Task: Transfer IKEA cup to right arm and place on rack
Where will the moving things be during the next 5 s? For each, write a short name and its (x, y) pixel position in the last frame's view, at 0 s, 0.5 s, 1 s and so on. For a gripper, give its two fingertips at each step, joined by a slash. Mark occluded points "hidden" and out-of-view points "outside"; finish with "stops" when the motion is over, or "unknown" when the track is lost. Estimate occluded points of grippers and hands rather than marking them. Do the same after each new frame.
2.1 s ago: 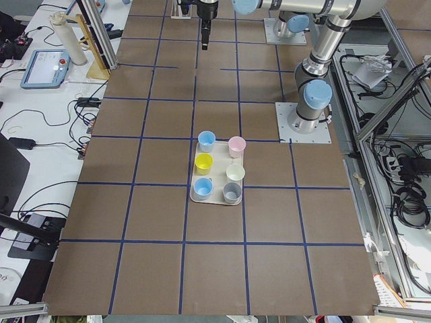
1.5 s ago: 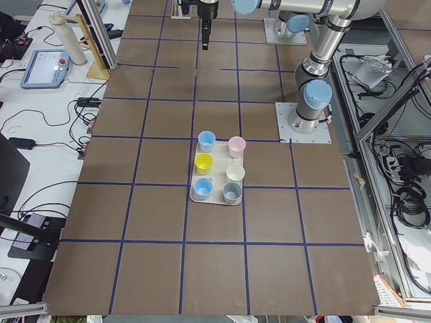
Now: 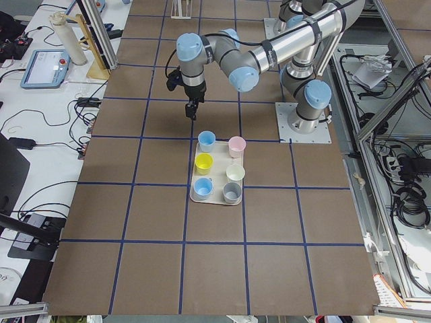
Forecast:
light blue cup: (207, 141) (207, 141) (207, 141) (209, 141) (210, 141) (211, 141) (211, 141) (210, 140) (209, 132) (204, 96) (199, 60)
robot's left gripper: (193, 123)/(201, 107) (193, 148)/(201, 132) (192, 152)/(201, 137) (197, 152)/(205, 136) (195, 151)/(204, 136) (198, 150)/(207, 135) (202, 150)/(211, 136) (204, 149)/(209, 141) (206, 144)/(206, 143) (198, 123)/(198, 122) (197, 76)/(197, 75)

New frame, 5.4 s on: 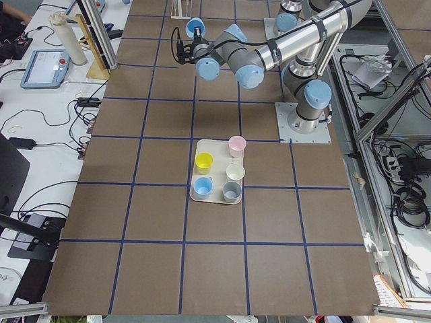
robot's left gripper: (196, 38)/(196, 37) (201, 7)/(201, 6) outside outside outside outside outside outside outside outside outside

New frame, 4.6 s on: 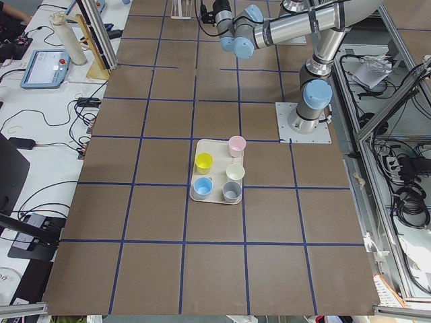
robot's left gripper: outside outside (209, 10)/outside (211, 45)/(210, 25) (205, 79)/(205, 61) (193, 84)/(197, 70) (192, 60)/(196, 48) (194, 54)/(198, 43) stops

